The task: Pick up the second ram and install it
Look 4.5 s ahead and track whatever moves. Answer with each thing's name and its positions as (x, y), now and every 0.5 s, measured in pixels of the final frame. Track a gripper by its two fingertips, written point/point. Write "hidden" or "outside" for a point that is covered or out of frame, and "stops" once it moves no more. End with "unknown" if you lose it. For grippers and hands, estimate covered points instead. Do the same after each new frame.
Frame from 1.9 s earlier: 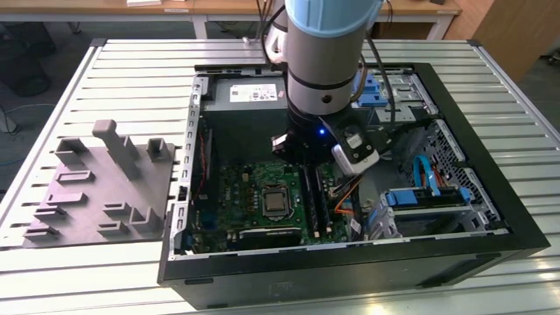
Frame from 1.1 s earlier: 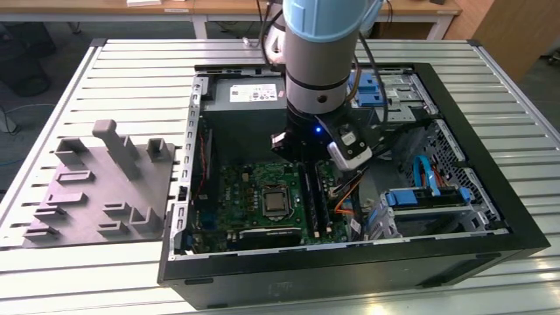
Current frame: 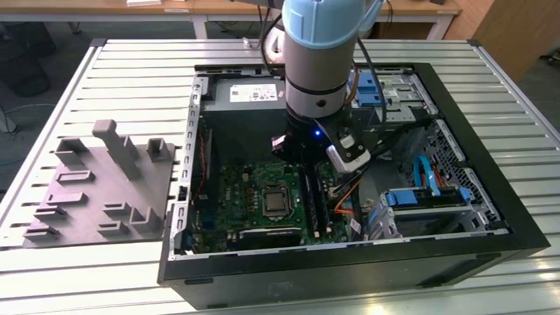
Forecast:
gripper: (309, 174)/(309, 174) (310, 177)/(310, 177) (311, 188)/(311, 188) (313, 201)/(313, 201) (315, 211)/(315, 211) (315, 217)/(315, 217) (316, 218)/(316, 218) (317, 213)/(317, 213) (316, 206)/(315, 206) (313, 195)/(313, 195)

